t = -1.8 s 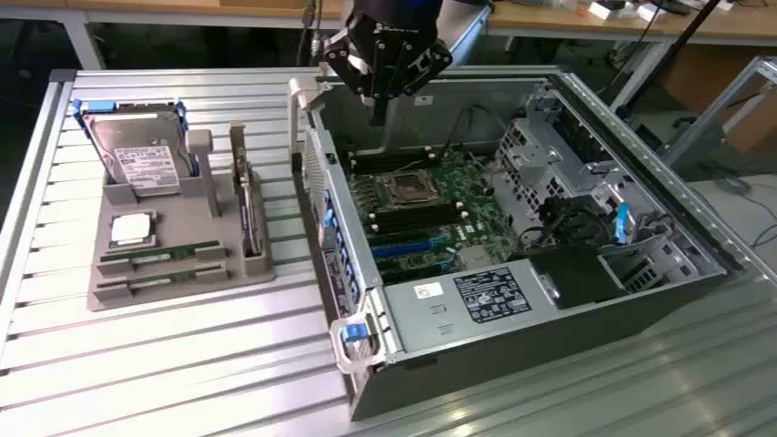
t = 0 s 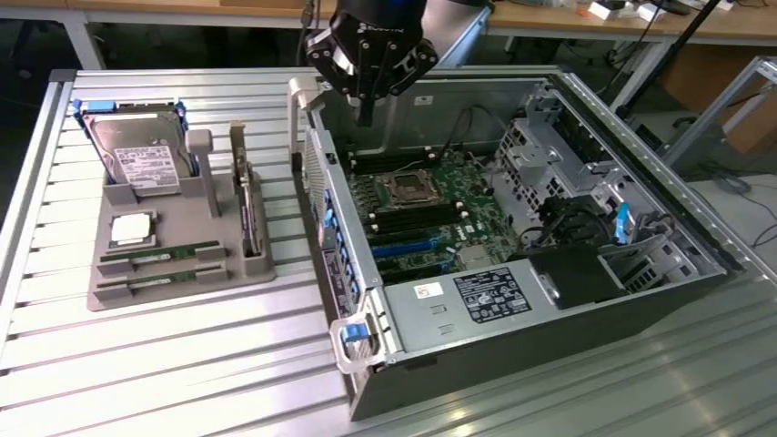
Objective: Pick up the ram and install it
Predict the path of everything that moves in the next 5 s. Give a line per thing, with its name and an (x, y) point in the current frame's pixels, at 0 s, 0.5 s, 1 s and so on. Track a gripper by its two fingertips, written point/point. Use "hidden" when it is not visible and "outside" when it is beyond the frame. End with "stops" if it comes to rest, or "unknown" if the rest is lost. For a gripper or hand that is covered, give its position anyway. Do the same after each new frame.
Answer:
gripper: (363, 120)/(363, 120) (361, 121)/(360, 121) (358, 121)/(358, 121) (356, 121)/(356, 121) (354, 121)/(354, 121) (353, 121)/(352, 121) (351, 121)/(351, 121) (347, 121)/(347, 121) (345, 121)/(345, 121) stops

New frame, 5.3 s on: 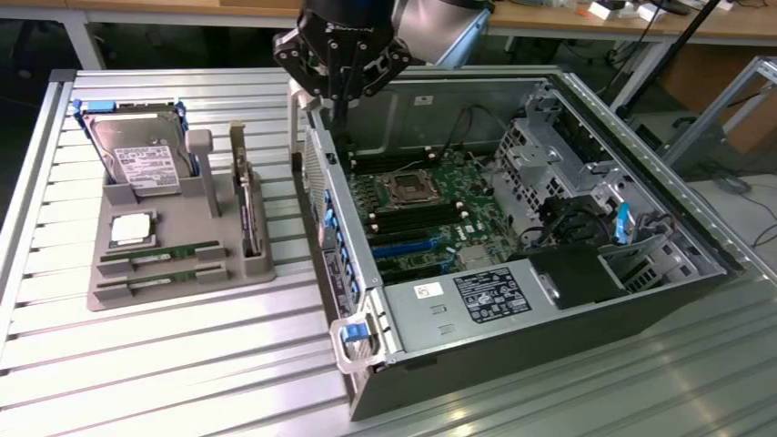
gripper: (339, 122)/(339, 122) (337, 122)/(337, 122) (335, 122)/(335, 122) (333, 122)/(333, 122) (331, 122)/(331, 122) (329, 122)/(329, 122) (327, 123)/(327, 123) (325, 123)/(324, 123) stops

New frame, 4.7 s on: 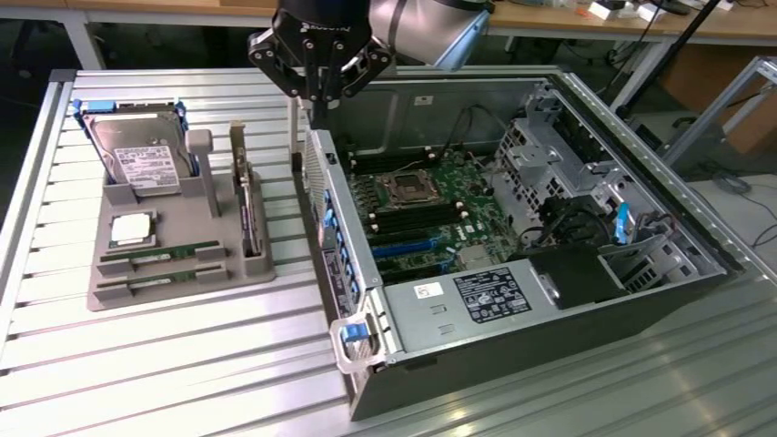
gripper: (320, 123)/(320, 123) (318, 123)/(318, 123) (315, 123)/(315, 123) (314, 123)/(313, 123) (307, 124)/(307, 124) (303, 124)/(303, 124) (297, 124)/(297, 124) (293, 125)/(293, 125) (290, 125)/(290, 125) stops

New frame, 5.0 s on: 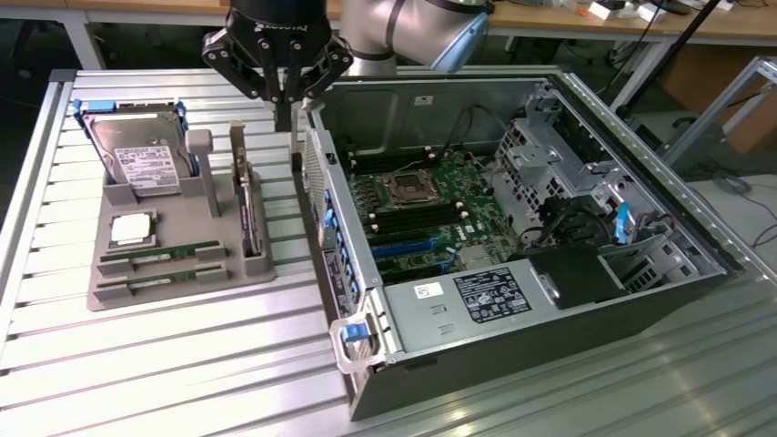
gripper: (285, 125)/(285, 125) (283, 125)/(283, 125) (280, 126)/(279, 126) (275, 126)/(275, 126) (271, 126)/(271, 126) (267, 126)/(266, 126) (263, 127)/(262, 127) (259, 127)/(259, 127) (255, 127)/(255, 127) (251, 127)/(250, 127) (246, 128)/(246, 128)

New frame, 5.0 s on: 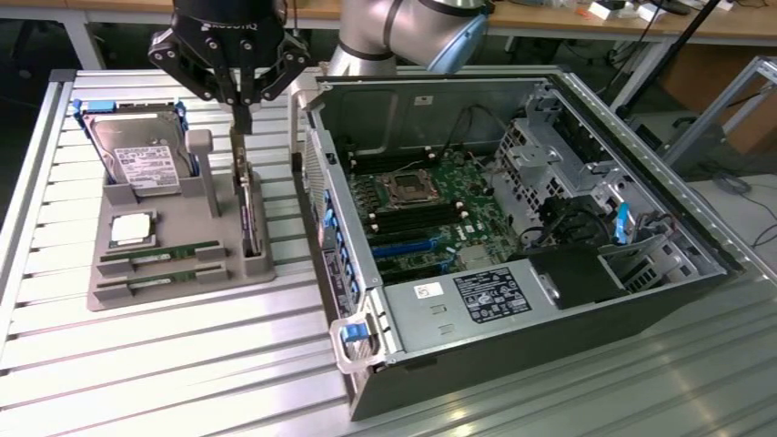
gripper: (246, 128)/(246, 128) (242, 128)/(242, 128) (237, 128)/(236, 128) (232, 129)/(232, 129) (228, 129)/(228, 129) (220, 129)/(220, 129) (210, 130)/(210, 130) (201, 131)/(200, 131) (191, 131)/(191, 131) (183, 132)/(183, 132) (173, 132)/(173, 132)

